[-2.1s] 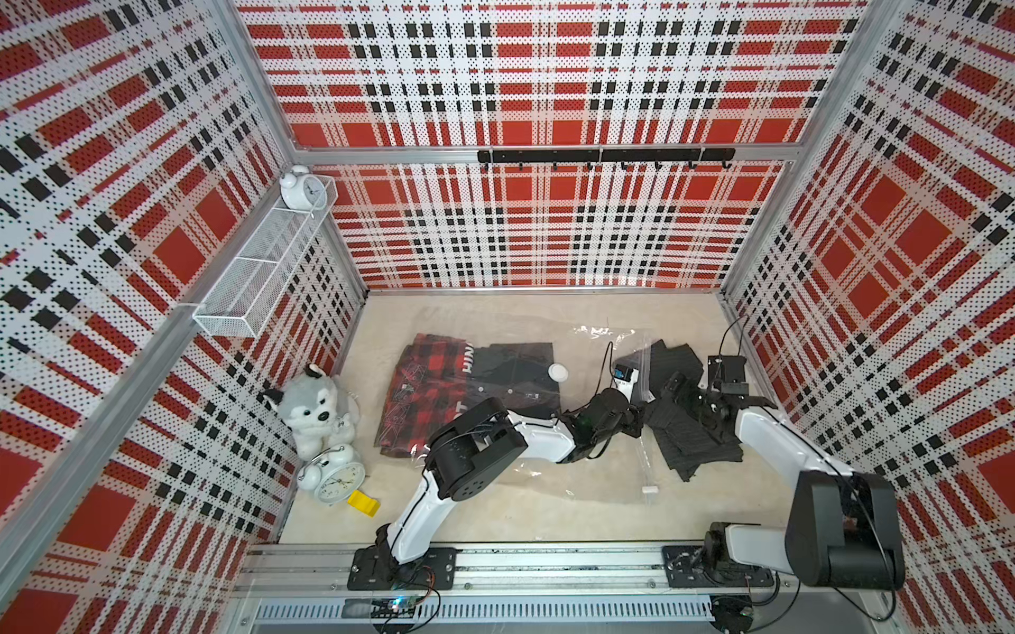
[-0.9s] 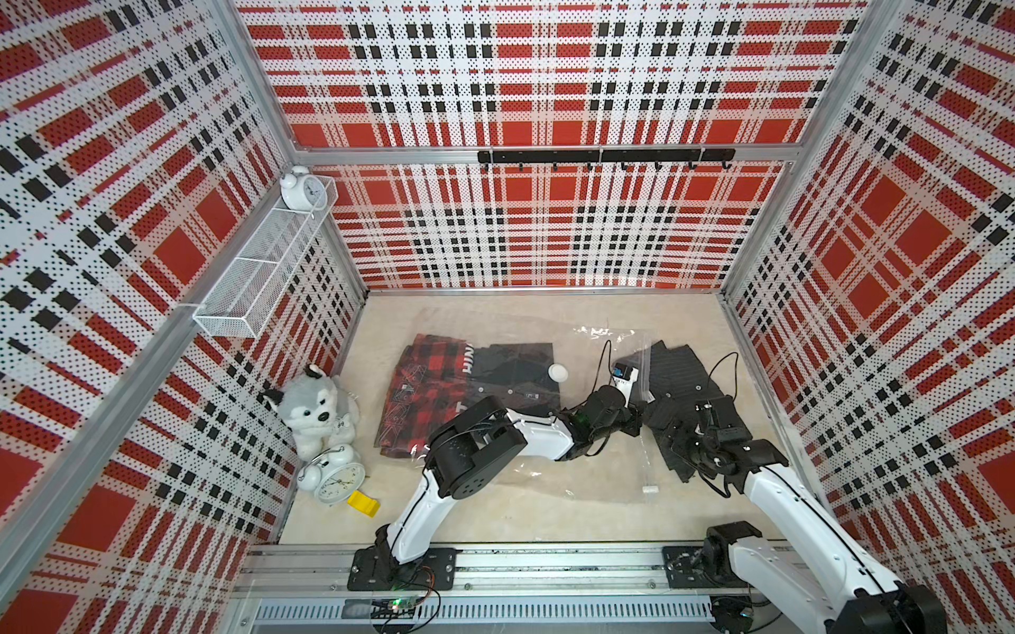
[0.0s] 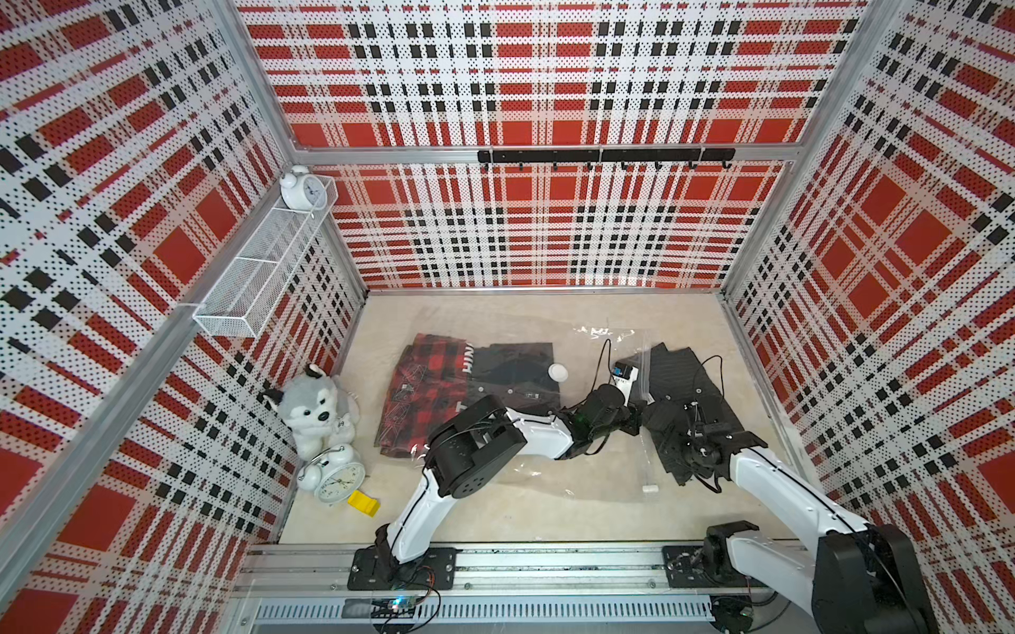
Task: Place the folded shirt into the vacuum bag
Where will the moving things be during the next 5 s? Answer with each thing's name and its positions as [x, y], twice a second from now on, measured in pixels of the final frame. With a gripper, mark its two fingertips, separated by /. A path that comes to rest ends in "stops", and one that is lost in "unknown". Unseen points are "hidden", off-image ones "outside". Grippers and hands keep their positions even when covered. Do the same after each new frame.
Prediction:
folded dark grey shirt: [680, 409] [677, 404] [676, 407] [675, 408] [674, 409] [672, 410] [669, 412] [665, 412] [661, 412] [641, 413] [631, 414]
robot's right gripper: [662, 444]/[687, 459] [662, 445]/[671, 449] [662, 448]/[664, 449] [667, 430]/[669, 431] [649, 421]/[650, 422] [626, 434]/[627, 435] [640, 421]/[658, 434] [692, 383]/[715, 406] [681, 384]/[697, 399] [668, 390]/[670, 392] [641, 379]/[650, 389]

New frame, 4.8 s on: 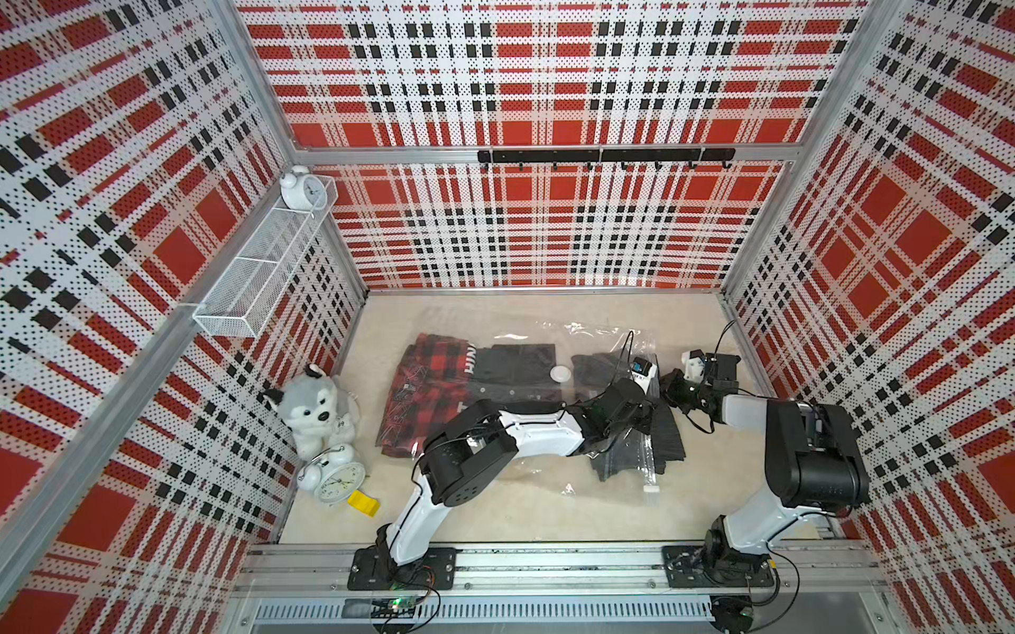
folded dark grey shirt: [631, 414] [629, 415] [625, 414] [612, 410] [605, 406] [604, 407] [602, 406] [598, 405] [594, 404] [600, 409] [603, 412]
robot's right gripper: [648, 383]/[651, 385] [665, 377]/[689, 399] [662, 430]/[682, 450] [641, 432]/[642, 434] [614, 433]/[619, 438] [641, 414]/[662, 434] [649, 393]/[659, 404] [629, 392]/[631, 395] [611, 381]/[616, 388] [630, 391]/[642, 405] [632, 405]/[646, 420]

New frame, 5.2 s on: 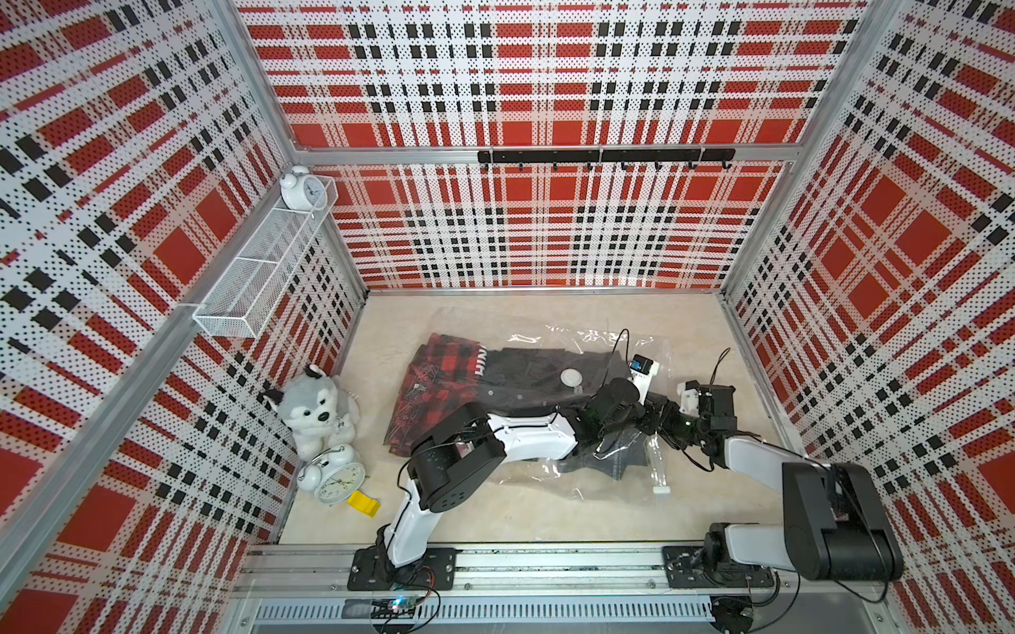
folded dark grey shirt: [603, 412] [603, 412] [603, 412] [603, 412] [603, 414] [603, 414] [600, 413] [589, 409] [586, 411] stops
red plaid and black shirt: [474, 396] [474, 396] [474, 396] [474, 396] [474, 396] [474, 396] [480, 387] [494, 355] stops
robot's left gripper: [663, 398]/[664, 398] [658, 395]/[659, 395] [659, 396]/[660, 397] [661, 399]/[663, 400] [607, 390]/[643, 403] [458, 402]/[490, 388] [446, 390]/[474, 372] [465, 336]/[490, 321] [478, 349]/[513, 342] [539, 441]/[579, 461] [529, 511]/[567, 542]
robot's right gripper: [637, 408]/[652, 424] [654, 414]/[665, 428] [631, 441]/[636, 448] [649, 425]/[664, 442] [678, 411]/[698, 434] [637, 403]/[658, 412] [588, 420]/[610, 425] [566, 432]/[587, 435] [562, 418]/[584, 420] [607, 415]/[630, 422] [608, 457]/[629, 461]

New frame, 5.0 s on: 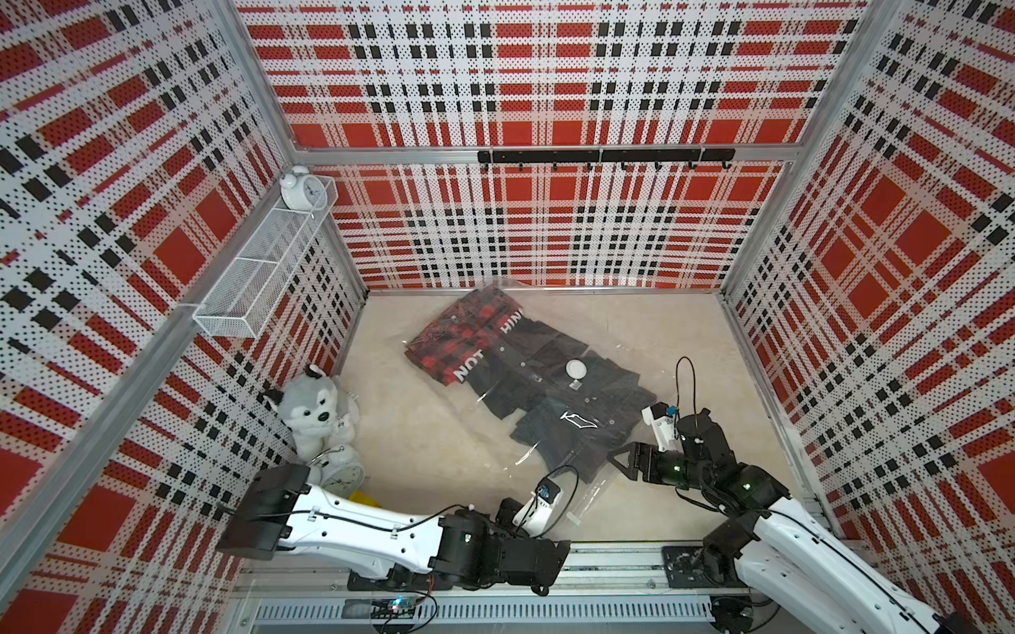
robot's left gripper: [529, 511]/[567, 542] [517, 521]/[551, 556] [512, 501]/[548, 526] [532, 503]/[559, 523] [550, 497]/[554, 500] [528, 485]/[546, 494] [528, 515]/[564, 546] [550, 506]/[585, 541] [543, 503]/[564, 529] [554, 507]/[557, 510] [541, 485]/[543, 486]
robot's right gripper: [608, 457]/[629, 461] [579, 485]/[596, 490] [569, 472]/[582, 477] [575, 456]/[586, 463] [576, 452]/[588, 459] [595, 438]/[612, 443] [595, 451]/[606, 455] [596, 448]/[601, 450] [598, 445]/[603, 447] [599, 442]/[603, 444] [598, 424]/[614, 429]

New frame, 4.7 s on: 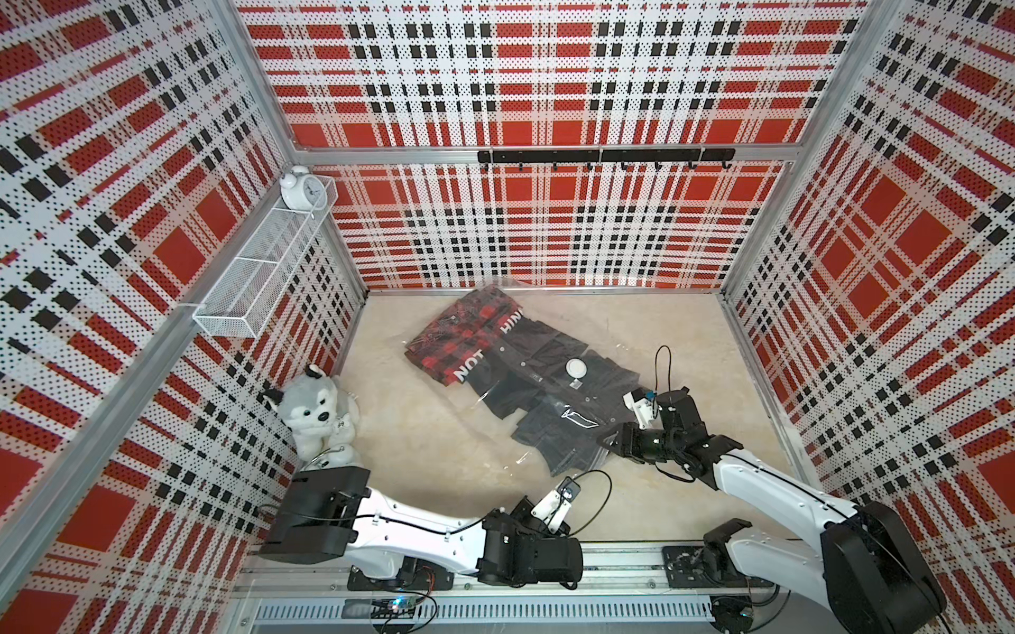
folded dark grey shirt: [577, 409] [565, 404] [551, 401] [537, 402] [540, 401] [542, 397] [543, 395] [544, 395] [544, 395] [547, 397] [554, 402]
clear plastic vacuum bag: [530, 385] [522, 378] [513, 371] [504, 368] [506, 367] [507, 365] [508, 363] [508, 363] [508, 363] [510, 364] [516, 368]
robot's left gripper: [551, 500]/[553, 501] [529, 477]/[531, 477] [506, 455]/[508, 456] [491, 445]/[492, 445] [500, 447]/[501, 447] [501, 417]/[503, 417] [504, 424]/[505, 425] [504, 425]/[505, 426] [503, 425]/[504, 426] [498, 424]/[504, 427] [461, 403]/[498, 404]
robot's right gripper: [597, 440]/[607, 444] [602, 412]/[622, 415] [593, 407]/[610, 403] [542, 414]/[554, 393] [527, 430]/[532, 404] [526, 432]/[529, 405] [511, 417]/[514, 395] [508, 423]/[509, 407] [506, 422]/[508, 409] [504, 418]/[505, 413] [516, 410]/[517, 406]

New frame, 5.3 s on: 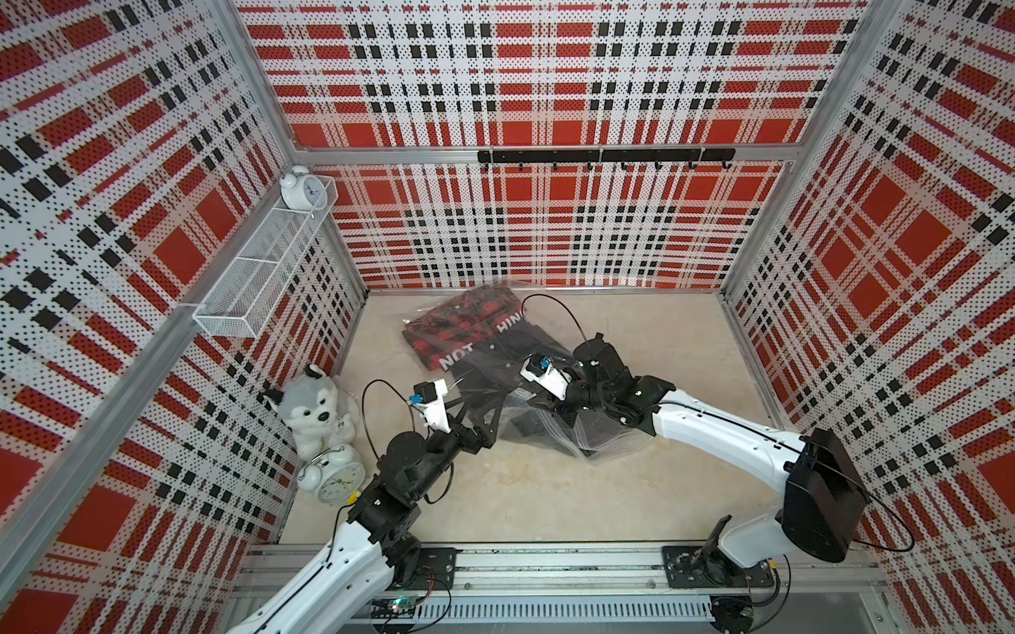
folded dark grey shirt: [560, 407] [563, 407] [563, 404] [563, 399] [558, 394] [547, 386] [541, 385] [536, 383] [527, 381] [519, 379] [509, 378]
clear plastic vacuum bag: [522, 371] [523, 371] [523, 369] [523, 366] [521, 362] [515, 358] [512, 356] [508, 355] [502, 354] [497, 353] [491, 352]
robot's left gripper: [472, 397]/[502, 401] [501, 395]/[522, 411] [515, 387]/[523, 397] [517, 391]/[520, 395] [510, 372]/[511, 373] [493, 363]/[494, 364] [481, 361]/[482, 362] [465, 355]/[465, 355] [446, 347]/[446, 347] [435, 344]/[435, 344] [418, 339]/[418, 339]
robot's right gripper: [529, 401]/[531, 398] [527, 398]/[528, 395] [524, 405]/[525, 401] [519, 400]/[520, 397] [514, 383]/[515, 380] [506, 374]/[508, 370] [512, 378]/[513, 374] [518, 377]/[519, 373] [521, 377]/[523, 373] [535, 384]/[537, 380] [549, 391]/[551, 388]

